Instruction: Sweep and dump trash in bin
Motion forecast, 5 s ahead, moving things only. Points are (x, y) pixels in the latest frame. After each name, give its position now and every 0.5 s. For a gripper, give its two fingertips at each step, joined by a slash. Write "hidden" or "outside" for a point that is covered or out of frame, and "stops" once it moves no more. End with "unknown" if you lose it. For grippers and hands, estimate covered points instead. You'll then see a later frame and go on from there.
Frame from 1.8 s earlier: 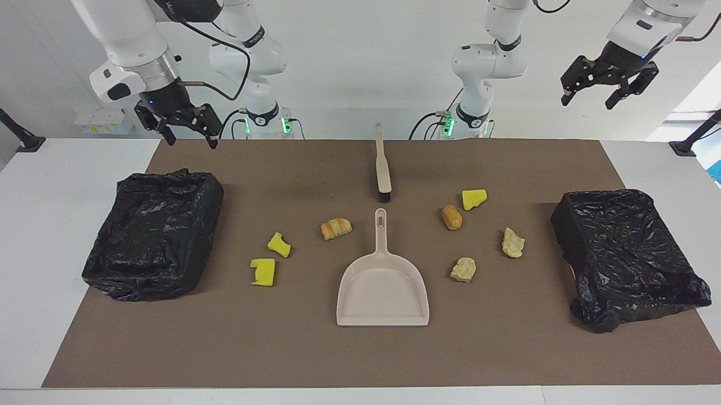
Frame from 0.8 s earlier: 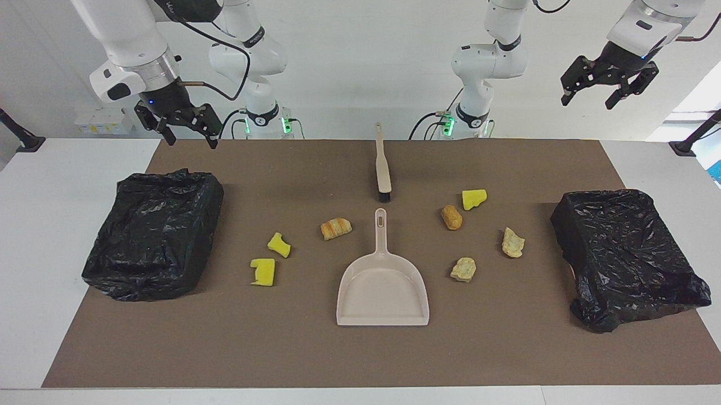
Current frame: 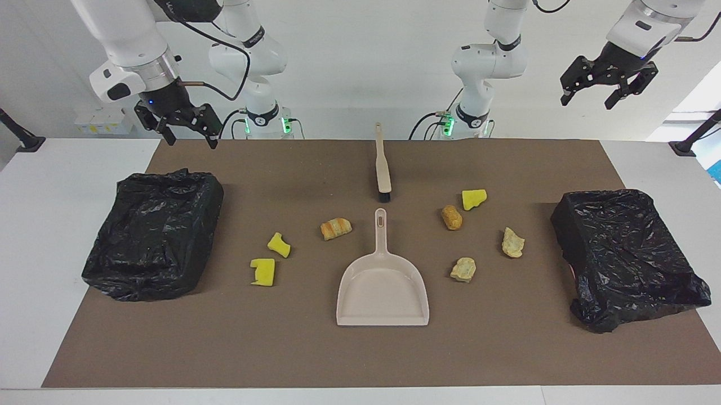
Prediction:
robot's left gripper: (567, 102)/(608, 105) (567, 102)/(608, 105) (566, 102)/(607, 105) (558, 101)/(599, 105) (525, 100)/(564, 105) (480, 112)/(517, 117) (445, 121)/(479, 125) (420, 131)/(452, 134) (399, 136)/(428, 138) (374, 139)/(401, 140) (371, 142)/(397, 144)
robot's right gripper: (174, 142)/(213, 146) (174, 142)/(213, 146) (174, 142)/(213, 146) (174, 142)/(213, 146) (174, 142)/(213, 146) (174, 142)/(213, 146) (174, 142)/(213, 146) (169, 142)/(207, 146) (169, 144)/(208, 148) (210, 170)/(248, 173) (240, 189)/(277, 191)

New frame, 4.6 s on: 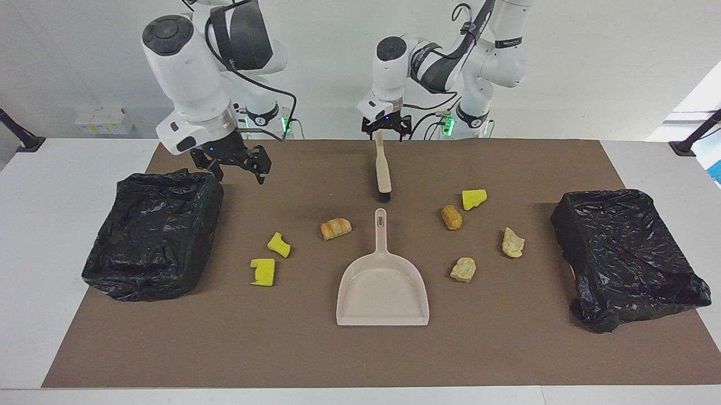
beige dustpan: (382, 285) (382, 285) (382, 285) (382, 285) (382, 285) (382, 282) (384, 273) (385, 264) (383, 244) (372, 230) (368, 228)
beige hand brush: (382, 168) (382, 168) (382, 168) (382, 168) hidden hidden hidden (452, 203) (507, 237) (538, 260) (515, 257)
robot's left gripper: (371, 139)/(398, 141) (371, 142)/(396, 143) (370, 140)/(387, 140) (372, 141)/(387, 140) (376, 141)/(384, 141) (378, 142)/(385, 142) (397, 149)/(404, 148) (437, 169)/(445, 168) (494, 198)/(503, 197) (529, 228)/(537, 228) (514, 218)/(522, 218)
robot's right gripper: (223, 178)/(260, 181) (246, 190)/(284, 193) (283, 203)/(319, 203) (323, 225)/(358, 222) (368, 235)/(401, 234) (371, 241)/(398, 239) (377, 239)/(387, 238) (363, 221)/(373, 218) (345, 216)/(351, 209) (327, 217)/(330, 208) (325, 220)/(327, 211)

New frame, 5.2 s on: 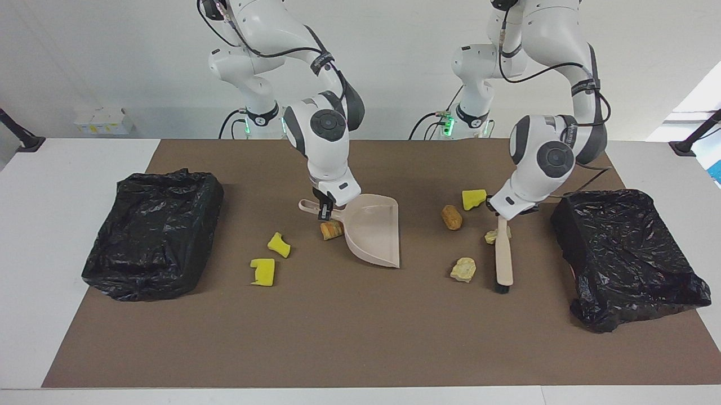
beige dustpan: (368, 228) (371, 226) (371, 210) (371, 208) (371, 208) (371, 208) (371, 208) (374, 209) (377, 210) (377, 210) (371, 214)
beige hand brush: (502, 253) (447, 232) (444, 199) (485, 186) (502, 190) (496, 198) (467, 204) (426, 198) (396, 194) (403, 188) (413, 186)
yellow sponge piece: (474, 198) (474, 198) (474, 198) (474, 198) (474, 198) (471, 198) (446, 195) (407, 186) (380, 185) (380, 184) (373, 187)
brown bread roll: (452, 217) (452, 215) (452, 213) (451, 212) (451, 211) (449, 211) (440, 211) (405, 202) (374, 199) (375, 199) (370, 202)
pale bread chunk: (497, 235) (482, 233) (481, 233) (481, 233) (481, 233) (478, 233) (457, 230) (414, 222) (383, 214) (383, 215) (377, 219)
rounded pale bread chunk: (463, 269) (428, 252) (406, 233) (406, 230) (406, 230) (406, 230) (407, 230) (393, 228) (381, 227) (382, 227) (374, 232)
robot's left gripper: (499, 214)/(508, 215) (454, 195)/(462, 197) (453, 162)/(462, 164) (476, 147)/(485, 146) (490, 154)/(498, 152) (479, 166)/(486, 164) (456, 179)/(464, 178) (418, 169)/(426, 169) (386, 162)/(393, 162) (390, 158)/(398, 158) (398, 155)/(406, 153)
robot's right gripper: (326, 220)/(328, 211) (329, 219)/(330, 210) (332, 209)/(332, 200) (332, 207)/(332, 198) (332, 207)/(332, 198) (332, 207)/(332, 198) (332, 208)/(332, 199) (335, 210)/(335, 201) (339, 211)/(339, 203) (339, 211)/(339, 203) (332, 213)/(332, 204)

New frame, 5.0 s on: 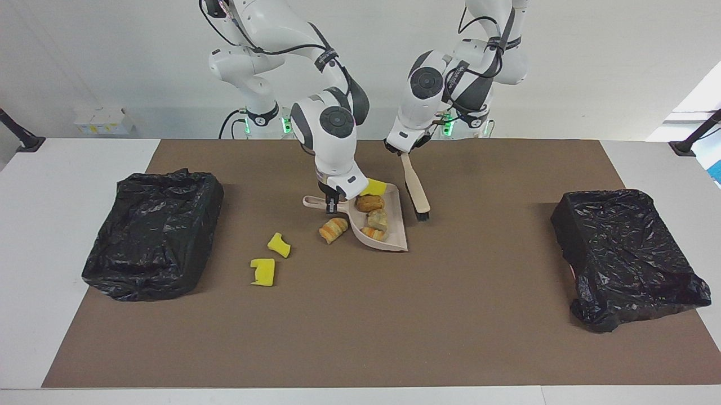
beige dustpan: (371, 214) (354, 212) (323, 207) (236, 209) (154, 207) (107, 211) (100, 206) (143, 216) (186, 226) (233, 238) (296, 251)
beige hand brush: (413, 186) (412, 181) (391, 166) (382, 158) stops
yellow sponge piece: (373, 187) (358, 181) (327, 174) (247, 174) (177, 174) (158, 192) (167, 192) stops
brown bread roll: (370, 202) (355, 198) (324, 191) (243, 193) (166, 191) (146, 200) (189, 198) stops
pale bread chunk: (377, 219) (362, 216) (330, 211) (241, 212) (160, 211) (148, 223) (189, 222) hidden hidden hidden (189, 222)
rounded pale bread chunk: (374, 232) (356, 232) (323, 228) (230, 232) (144, 229) (127, 237) (168, 232) hidden hidden hidden (168, 232)
robot's left gripper: (398, 155)/(406, 153) (398, 151)/(405, 150) (382, 139)/(389, 138) (372, 127)/(379, 127) (371, 129)/(378, 128) (371, 129)/(378, 129) (371, 130)/(379, 130) (367, 133)/(383, 132) (371, 154)/(398, 154) (396, 184)/(427, 183) (456, 185)/(492, 184)
robot's right gripper: (331, 213)/(332, 204) (314, 210)/(315, 201) (279, 205)/(280, 195) (189, 201)/(193, 191) (90, 186)/(98, 177) (44, 188)/(51, 178) (29, 180)/(36, 170) (62, 186)/(69, 175) (127, 194)/(136, 185) (196, 194)/(208, 188) (284, 203)/(296, 200)

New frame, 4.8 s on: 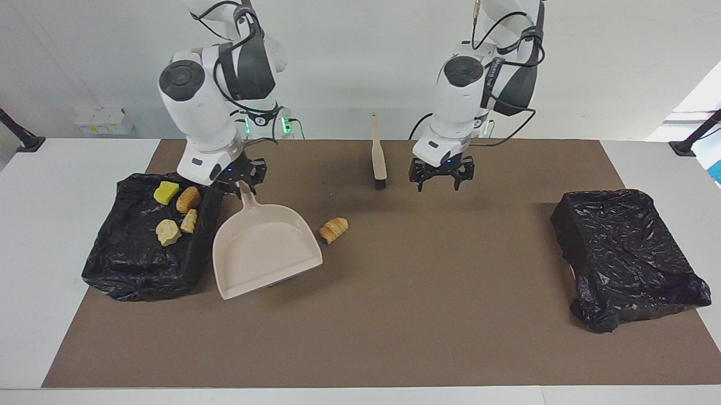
beige dustpan: (263, 245) (339, 259) (364, 264) (381, 266) stops
beige hand brush: (379, 156) (379, 156) hidden hidden hidden (379, 156) (379, 156) (379, 156) (379, 156) (371, 156) (341, 166)
robot's left gripper: (425, 190)/(458, 188) (494, 173)/(532, 172) (532, 138)/(573, 137) (542, 125)/(583, 126) (550, 126)/(592, 130) (549, 120)/(592, 125) (548, 119)/(591, 124) (550, 114)/(592, 118) (551, 115)/(593, 119) (548, 124)/(592, 128) (478, 154)/(518, 160)
robot's right gripper: (246, 197)/(258, 193) (329, 211)/(340, 210) (381, 217)/(391, 218) (374, 219)/(399, 220) (368, 188)/(399, 188) (362, 153)/(390, 152) (363, 140)/(388, 139) (363, 139)/(383, 138) (370, 138)/(377, 138) (372, 136)/(379, 136) (340, 134)/(347, 135)

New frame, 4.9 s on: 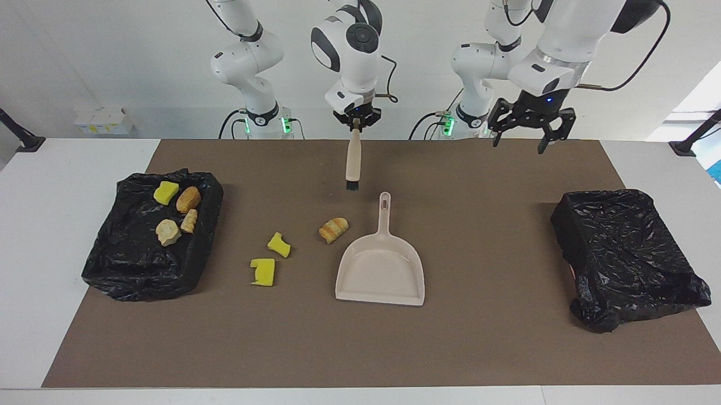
beige dustpan: (381, 266) (381, 266) (381, 266) (381, 266) (381, 266) (381, 266) (380, 267) (383, 257) (391, 248) (398, 229) (397, 221)
beige hand brush: (354, 155) (309, 193) (264, 231) (247, 250) (271, 243) (294, 236) (301, 234) (301, 234) (288, 224) (284, 222) (300, 219)
small yellow sponge piece: (278, 244) (278, 244) (278, 244) (284, 242) (298, 237) (311, 231) (315, 230) (315, 229) (312, 226) (311, 226) (318, 226)
L-shaped yellow sponge piece: (264, 271) (264, 271) (264, 271) (273, 267) (294, 258) (316, 248) (322, 245) (322, 245) (311, 242) (309, 242) (316, 243)
robot's left gripper: (500, 144)/(542, 150) (430, 178)/(467, 184) (393, 207)/(426, 210) (375, 216)/(406, 218) (370, 216)/(401, 218) (371, 215)/(396, 217) (378, 217)/(388, 217) (397, 206)/(408, 209) (420, 203)/(429, 208) (442, 196)/(448, 204) (442, 194)/(446, 202)
robot's right gripper: (353, 130)/(361, 130) (291, 165)/(300, 165) (237, 209)/(246, 210) (238, 223)/(247, 222) (262, 218)/(270, 216) (284, 208)/(291, 206) (286, 207)/(293, 205) (286, 207)/(294, 205) (275, 197)/(282, 195) (275, 194)/(283, 193) (298, 191)/(306, 191)

